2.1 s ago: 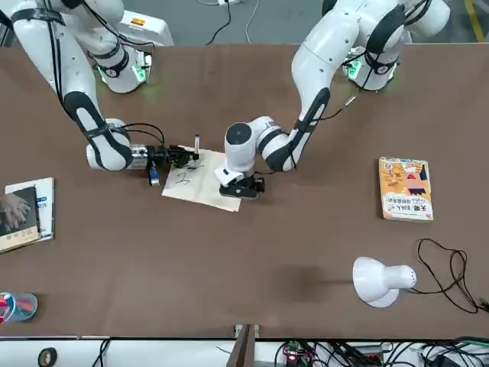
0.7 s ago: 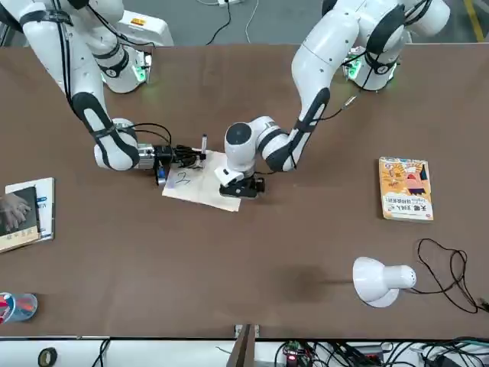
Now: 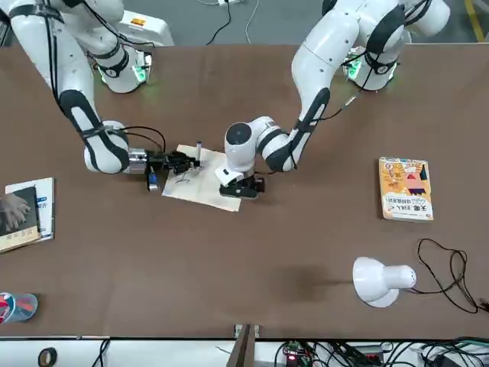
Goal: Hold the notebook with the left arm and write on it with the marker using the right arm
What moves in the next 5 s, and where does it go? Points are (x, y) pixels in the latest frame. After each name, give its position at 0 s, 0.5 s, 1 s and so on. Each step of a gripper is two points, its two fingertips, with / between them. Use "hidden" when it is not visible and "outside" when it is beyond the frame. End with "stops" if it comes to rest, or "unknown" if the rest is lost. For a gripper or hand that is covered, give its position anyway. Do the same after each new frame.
white marker: (199, 158) (178, 151) (149, 152) (111, 163) (91, 176) (77, 189) (72, 201) (81, 206) stops
left gripper: (200, 164)/(199, 161) (181, 159)/(180, 158) (153, 159)/(152, 159) (116, 168)/(114, 168) (96, 180)/(94, 179) (81, 193)/(79, 190) (77, 205)/(74, 201) (84, 209)/(83, 205) (88, 208)/(86, 203) (90, 209)/(87, 203) (93, 209)/(90, 203)
right gripper: (231, 191)/(236, 187) (231, 191)/(236, 187) (231, 191)/(236, 187) (231, 191)/(236, 187) (231, 191)/(236, 187) (232, 191)/(237, 187) (240, 190)/(245, 185) (264, 189)/(269, 184) (306, 195)/(309, 189) (347, 195)/(348, 189) (382, 185)/(383, 179)

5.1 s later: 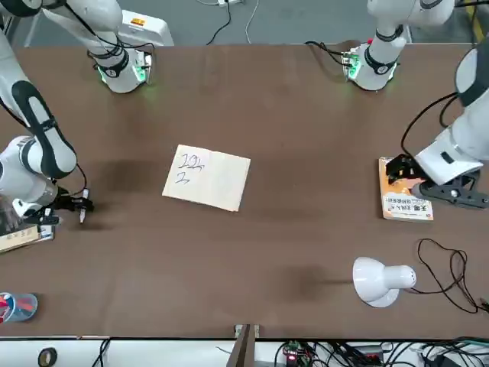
left gripper: (93, 209)/(90, 203) (95, 209)/(92, 203) (99, 206)/(97, 200) (99, 196)/(99, 189) (79, 182)/(83, 173) (42, 162)/(45, 152) (29, 139)/(33, 130) (35, 151)/(39, 143) stops
right gripper: (389, 183)/(390, 177) (394, 181)/(394, 175) (397, 180)/(397, 174) (406, 178)/(406, 171) (422, 166)/(423, 159) (424, 146)/(424, 139) (433, 130)/(433, 123) (441, 122)/(442, 115) stops

